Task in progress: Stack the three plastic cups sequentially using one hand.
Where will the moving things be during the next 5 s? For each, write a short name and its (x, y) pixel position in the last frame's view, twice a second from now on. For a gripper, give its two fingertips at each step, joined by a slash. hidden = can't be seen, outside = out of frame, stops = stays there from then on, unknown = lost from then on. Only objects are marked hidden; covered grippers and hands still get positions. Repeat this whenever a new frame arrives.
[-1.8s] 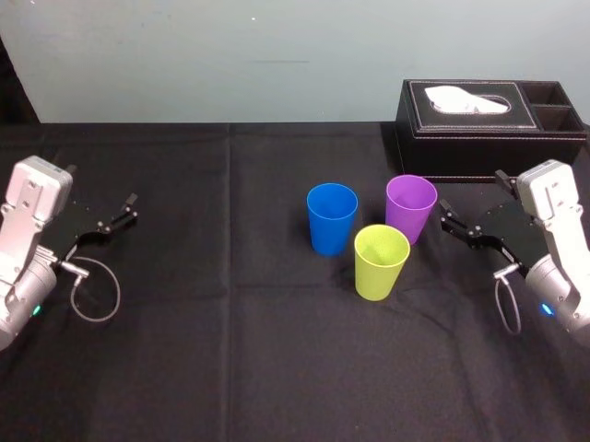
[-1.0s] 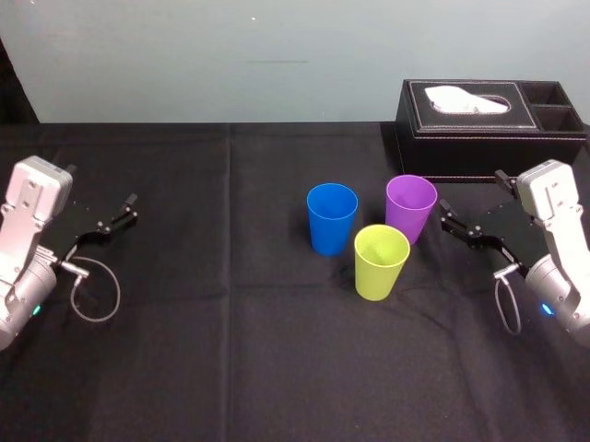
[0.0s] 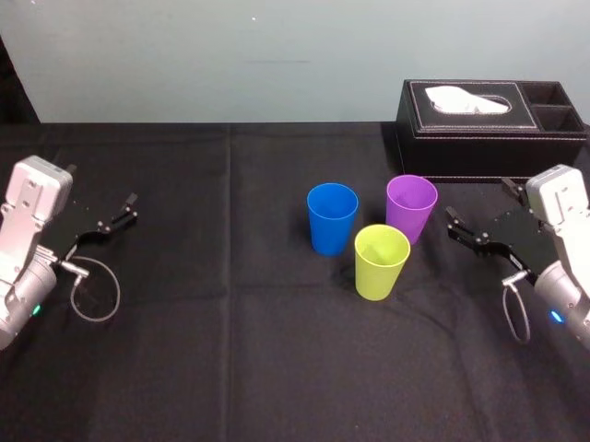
lime green plastic cup: (380, 262) (380, 262) (380, 262) (380, 262) (380, 262) (380, 262) (380, 262) (380, 262) (380, 262) (380, 262) (381, 244)
robot's right gripper: (450, 209)/(501, 184) (456, 254)/(505, 227) (433, 304)/(476, 273) (403, 299)/(445, 266) (375, 294)/(416, 262) (366, 276)/(408, 247) (361, 270)/(403, 242) (351, 271)/(394, 244) (347, 267)/(390, 240) (352, 264)/(384, 243) (355, 251)/(387, 230)

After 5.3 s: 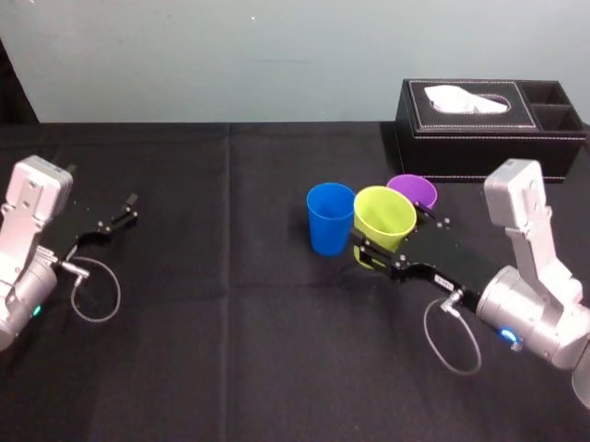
lime green plastic cup: (383, 227) (356, 179) (337, 167) (332, 173) (332, 187) (331, 201) (331, 212) stops
robot's right gripper: (352, 230)/(384, 205) (326, 184)/(360, 158) (310, 170)/(344, 148) (305, 175)/(338, 155) (306, 181)/(339, 162) (307, 186)/(340, 166) (302, 189)/(347, 163) (312, 188)/(358, 162) (365, 203)/(411, 177) (412, 239)/(456, 214) (404, 248)/(449, 225)

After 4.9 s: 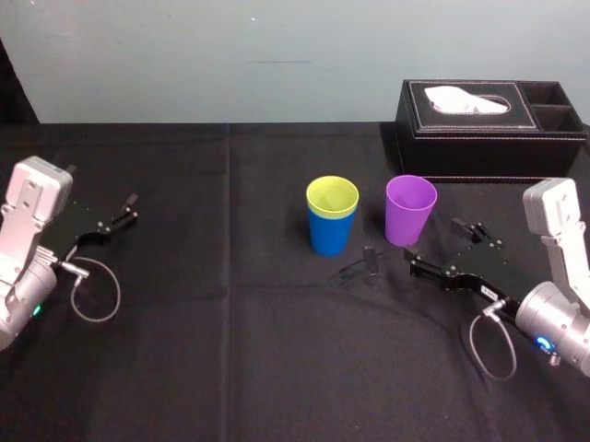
purple plastic cup: (408, 209) (408, 209) (408, 209) (408, 208) (408, 207) (408, 207) (407, 205) (391, 180) (374, 155) (357, 150) (345, 155)
robot's right gripper: (406, 248)/(450, 225) (397, 245)/(442, 224) (386, 234)/(431, 215) (383, 217)/(430, 201) (383, 210)/(429, 194) (386, 210)/(426, 196) (390, 207)/(424, 196) (402, 172)/(436, 157) (363, 151)/(396, 132) (337, 154)/(370, 136) (325, 161)/(357, 144)

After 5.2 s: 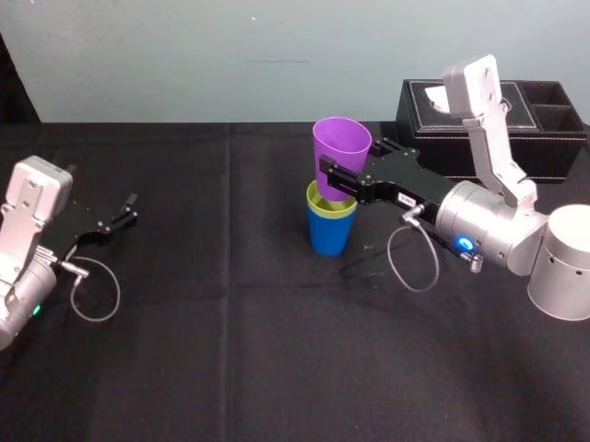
purple plastic cup: (340, 157) (336, 159) (334, 167) (335, 176) (335, 187) (333, 199) (332, 205) stops
robot's right gripper: (322, 160)/(354, 143) (318, 162)/(350, 145) (316, 170)/(348, 152) (318, 179)/(349, 162) (318, 192)/(349, 175) (315, 194)/(354, 172) (315, 192)/(358, 169) (352, 164)/(400, 147) (405, 184)/(456, 171) (407, 192)/(458, 179) (406, 191)/(457, 178)

